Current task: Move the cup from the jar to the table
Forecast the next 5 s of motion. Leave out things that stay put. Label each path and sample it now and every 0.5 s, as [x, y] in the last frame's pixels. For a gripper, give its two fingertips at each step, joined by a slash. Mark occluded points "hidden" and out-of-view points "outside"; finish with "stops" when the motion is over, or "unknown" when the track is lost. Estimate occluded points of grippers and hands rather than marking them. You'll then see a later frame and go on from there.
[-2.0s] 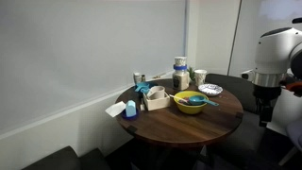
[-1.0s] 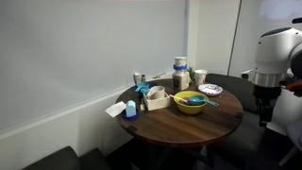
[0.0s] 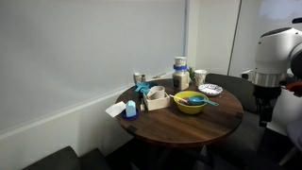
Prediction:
gripper: [259, 113]/[262, 126] [259, 113]/[262, 126] [259, 113]/[262, 126] [259, 113]/[262, 126] [259, 113]/[262, 126] [258, 113]/[262, 125] [249, 89]/[246, 98] [251, 75]/[246, 83] [243, 60]/[234, 65] [235, 40]/[223, 41] [232, 39]/[220, 40]

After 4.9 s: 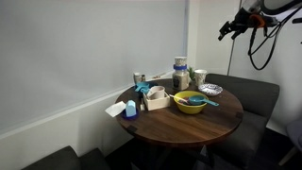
patterned paper cup: [180, 65] [180, 65] [180, 65] [180, 65] [180, 66] [180, 66] [180, 64] [178, 55] [172, 47] [172, 60] [170, 72]
blue ring: [180, 68] [180, 68] [180, 68] [180, 68] [180, 68] [180, 68] [180, 67] [176, 69] [159, 83] stops
gripper: [232, 39]/[220, 40] [231, 43]/[218, 43] [218, 48]/[206, 48] [208, 46]/[196, 46] [199, 54]/[187, 53] [188, 60]/[180, 58] [186, 60]/[184, 59] [185, 53]/[185, 53] [179, 44]/[179, 44] [179, 55]/[179, 55] [176, 67]/[176, 67]

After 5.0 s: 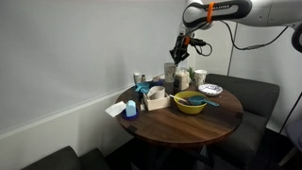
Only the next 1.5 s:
patterned paper cup: [170, 72] [169, 81] [169, 84] [170, 86]
gripper: [176, 67]/[176, 67] [175, 76]/[174, 76] [176, 78]/[173, 77] [178, 63]/[169, 61]

